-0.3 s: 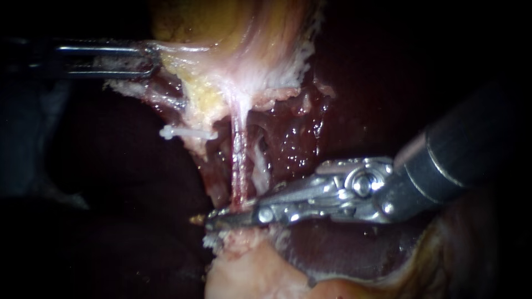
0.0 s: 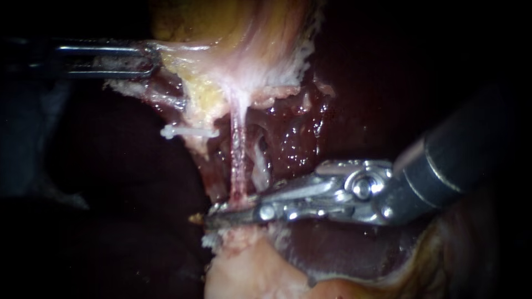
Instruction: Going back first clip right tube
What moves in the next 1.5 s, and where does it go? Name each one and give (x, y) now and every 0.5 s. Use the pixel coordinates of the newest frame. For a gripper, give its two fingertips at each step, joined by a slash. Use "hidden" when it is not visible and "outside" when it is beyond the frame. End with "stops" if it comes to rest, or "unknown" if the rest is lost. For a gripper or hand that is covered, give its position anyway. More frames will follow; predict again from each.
right gripper: (209, 210)/(205, 223) (214, 190)/(203, 225) (278, 165)/(272, 211) (317, 150)/(314, 202)

